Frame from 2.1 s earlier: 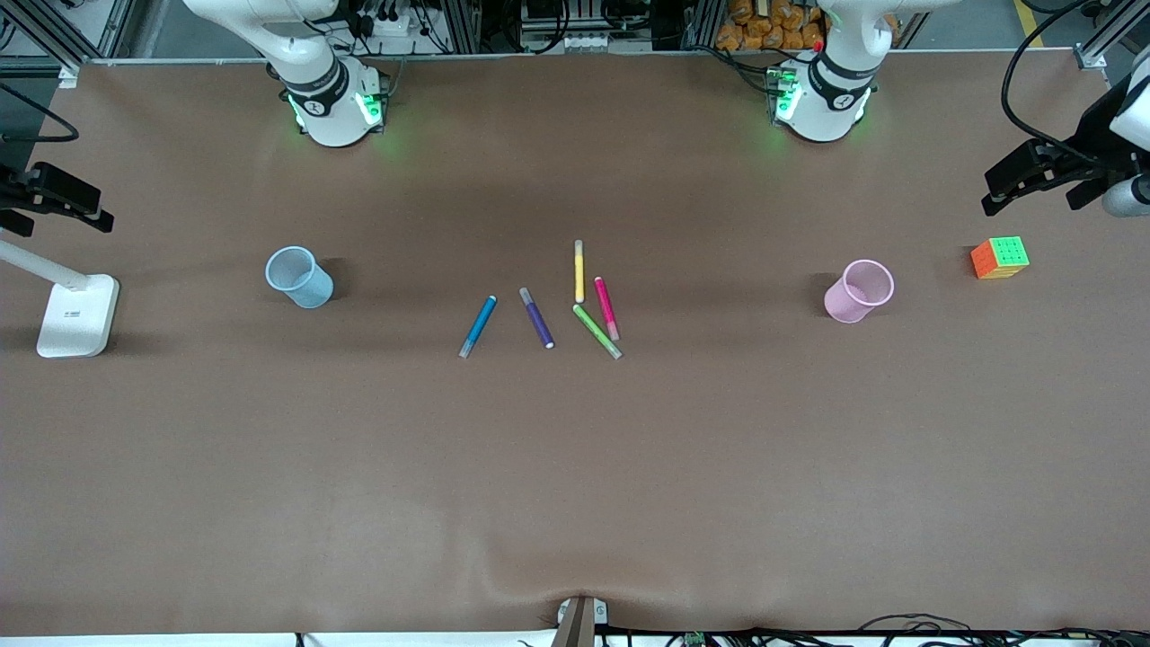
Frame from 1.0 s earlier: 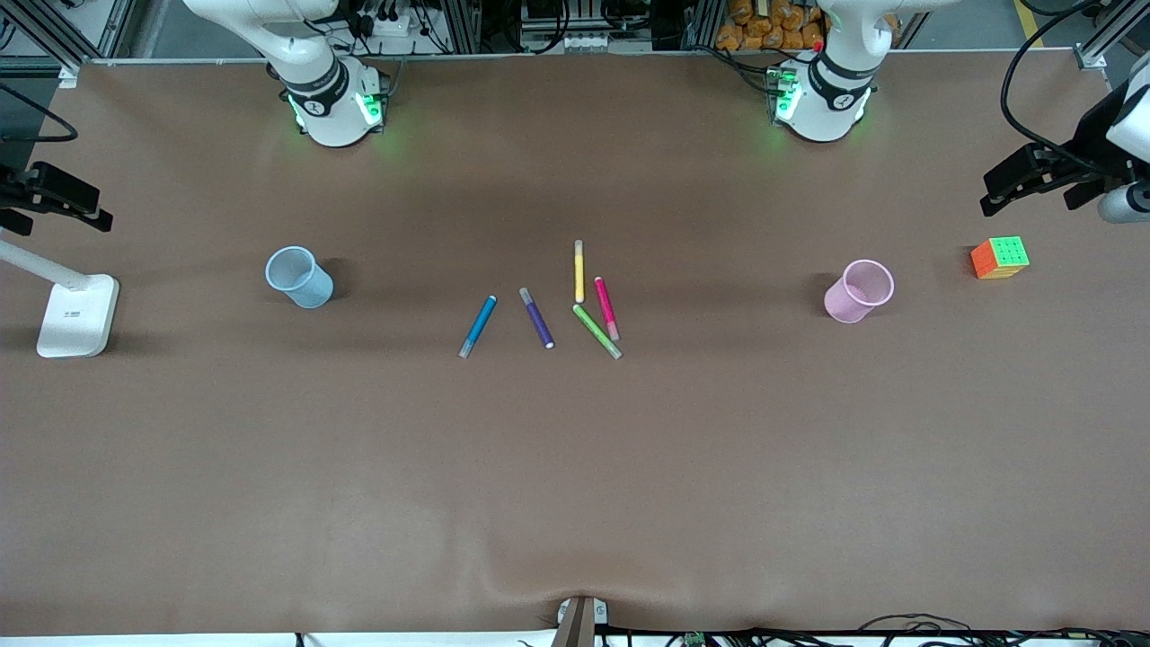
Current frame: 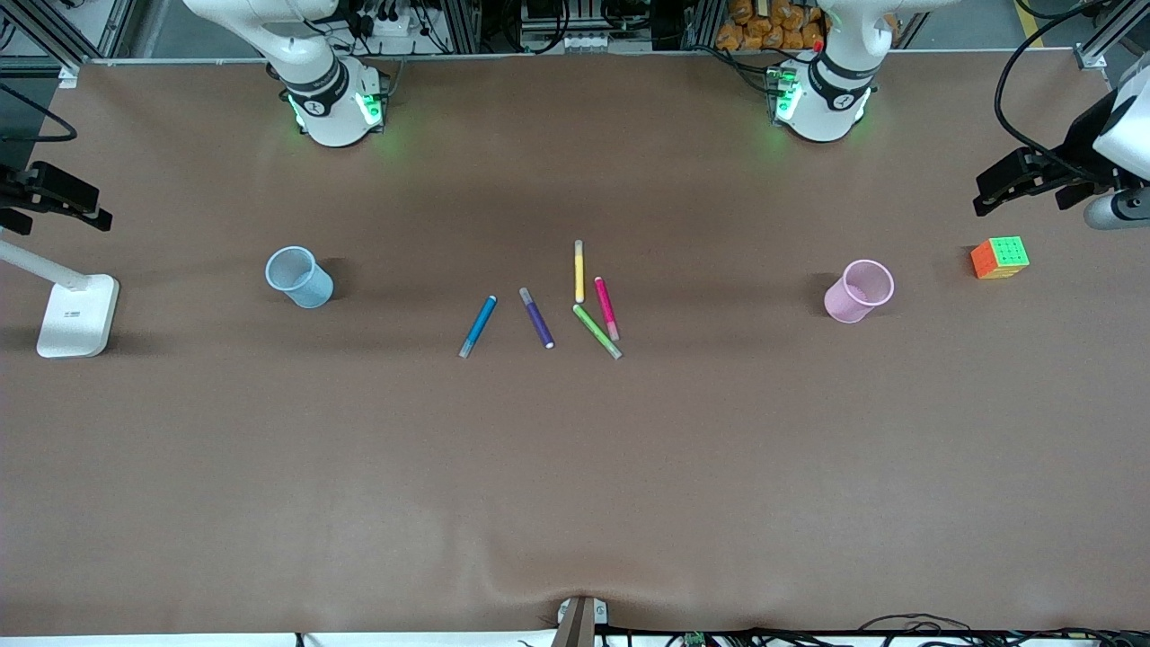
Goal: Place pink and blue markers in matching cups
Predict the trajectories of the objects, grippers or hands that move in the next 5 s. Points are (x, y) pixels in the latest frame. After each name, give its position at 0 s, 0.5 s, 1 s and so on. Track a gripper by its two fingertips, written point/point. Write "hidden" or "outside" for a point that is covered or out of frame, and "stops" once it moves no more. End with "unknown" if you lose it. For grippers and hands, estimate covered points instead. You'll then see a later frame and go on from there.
robot's left gripper: (982, 212)/(1059, 205) (981, 211)/(1058, 204) (966, 225)/(1040, 218) (936, 227)/(1006, 222) (870, 248)/(933, 249) (821, 257)/(880, 255) (739, 298)/(792, 298) (668, 315)/(716, 308) (615, 325)/(656, 312) (598, 323)/(633, 312) (603, 319)/(625, 313)

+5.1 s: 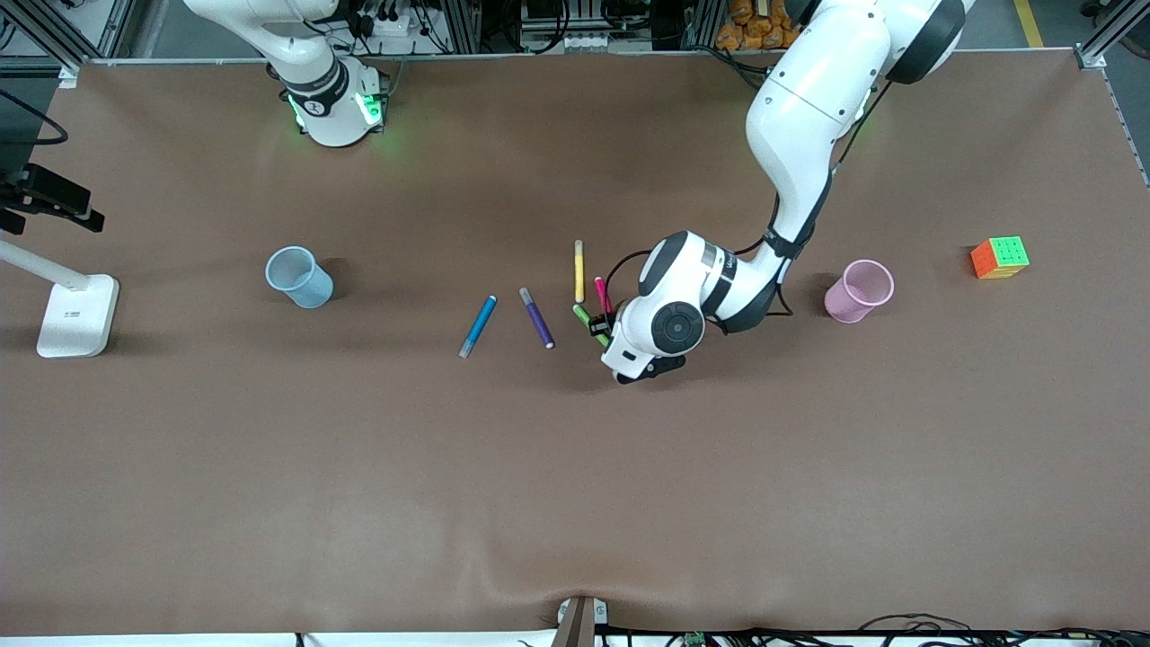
pink marker: (606, 307) (606, 307) (608, 309) (635, 316) (732, 316) (829, 316) (882, 311) (918, 305) (900, 297) (877, 293) (878, 294)
robot's left gripper: (602, 319)/(625, 313) (602, 323)/(624, 316) (606, 324)/(620, 320) (621, 335)/(629, 334) (713, 334)/(722, 331) (841, 343)/(852, 340) (917, 326)/(927, 324) (926, 319)/(936, 318) (900, 311)/(910, 309) (879, 305)/(889, 303) (883, 310)/(892, 309)
robot's right gripper: (24, 227)/(99, 225) (24, 227)/(99, 225) (24, 227)/(99, 225) (25, 227)/(100, 225) (25, 227)/(100, 225) (26, 228)/(100, 225) (28, 230)/(102, 227) (80, 262)/(146, 260) (146, 310)/(209, 304) (253, 328)/(310, 340) (351, 329)/(398, 347)

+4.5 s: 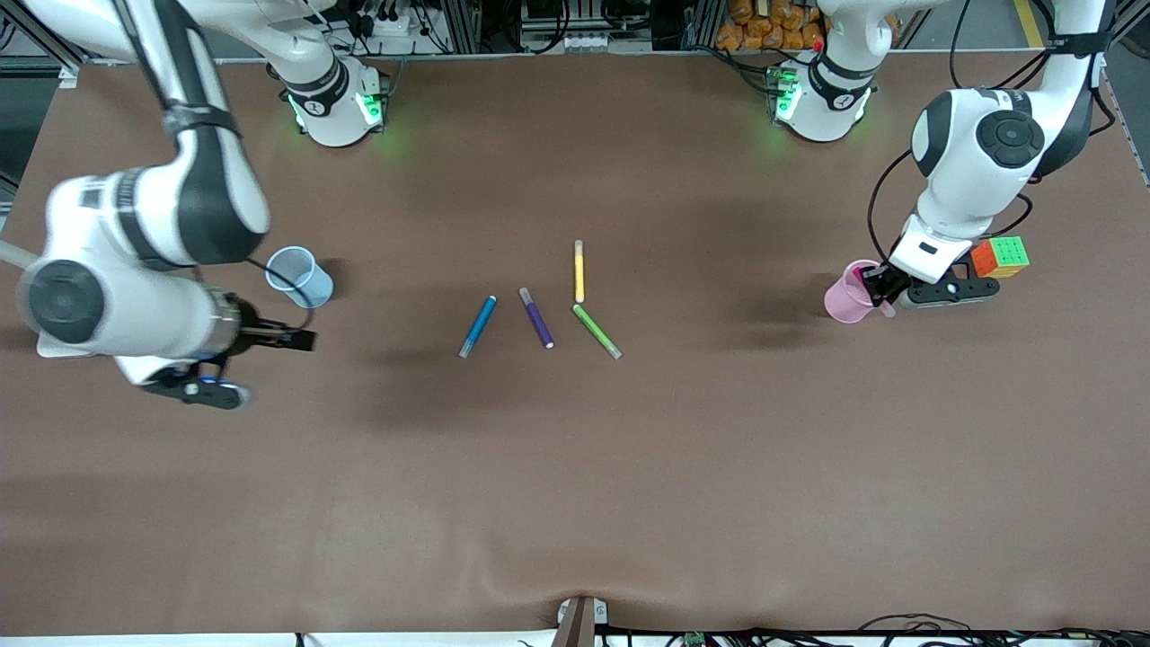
blue marker: (478, 327) (478, 327) (478, 327) (478, 327) (478, 327) (478, 327) (481, 330) (419, 321) (348, 306) (301, 281) (278, 273)
robot's left gripper: (879, 305)/(888, 303) (883, 310)/(892, 309) (886, 306)/(895, 305) (882, 303)/(891, 301) (873, 304)/(899, 300) (894, 313)/(948, 304) (931, 291)/(993, 283) (957, 237)/(1028, 229) (979, 207)/(1054, 198) (975, 203)/(1052, 195) (979, 196)/(1055, 187)
robot's right gripper: (247, 328)/(305, 340) (347, 329)/(395, 347) (410, 320)/(451, 342) (435, 328)/(465, 346) (443, 335)/(468, 351) (457, 335)/(476, 347) (470, 340)/(477, 344) (438, 336)/(447, 339) (341, 324)/(350, 323) (306, 295)/(314, 290) (285, 278)/(289, 270)

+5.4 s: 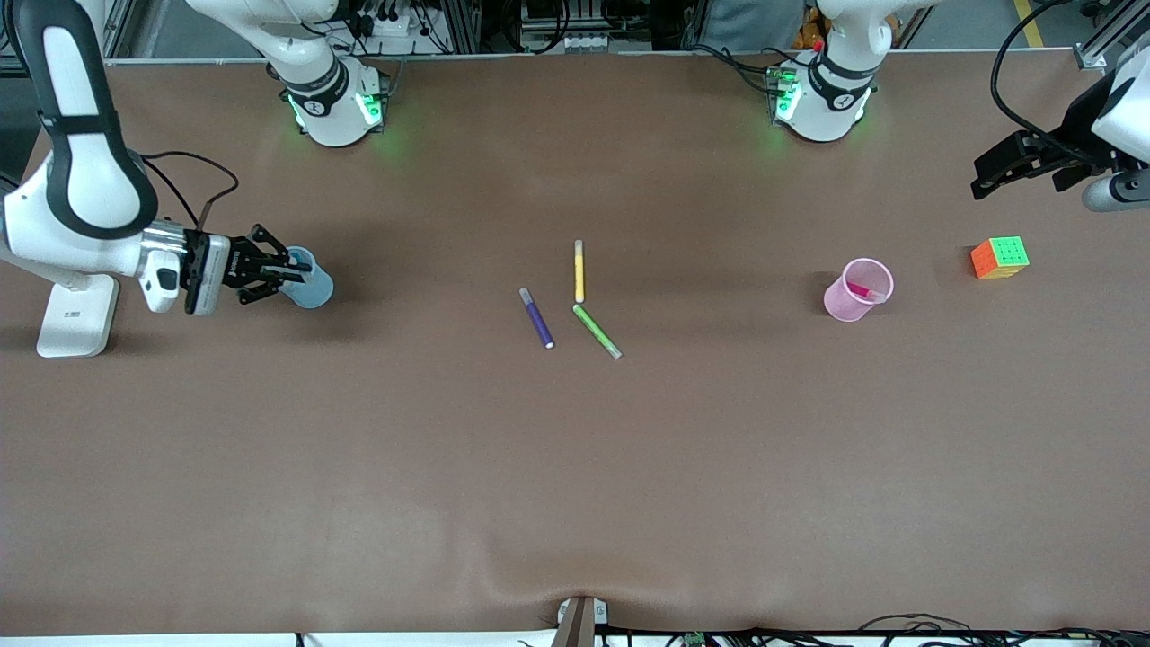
robot's left gripper: (980, 196)/(1056, 187) (964, 192)/(1040, 185) (953, 190)/(1028, 181) (948, 191)/(1021, 182) (950, 189)/(1024, 180) (953, 189)/(1027, 180) (958, 184)/(1032, 175) (960, 182)/(1035, 172) (963, 176)/(1038, 166) stops
robot's right gripper: (307, 277)/(310, 269) (307, 287)/(309, 278) (289, 287)/(291, 278) (273, 301)/(283, 258) (174, 303)/(195, 266) (86, 290)/(135, 267) (19, 295)/(87, 274) (26, 244)/(97, 241) (62, 213)/(128, 219) (44, 206)/(116, 213) (31, 209)/(105, 217)

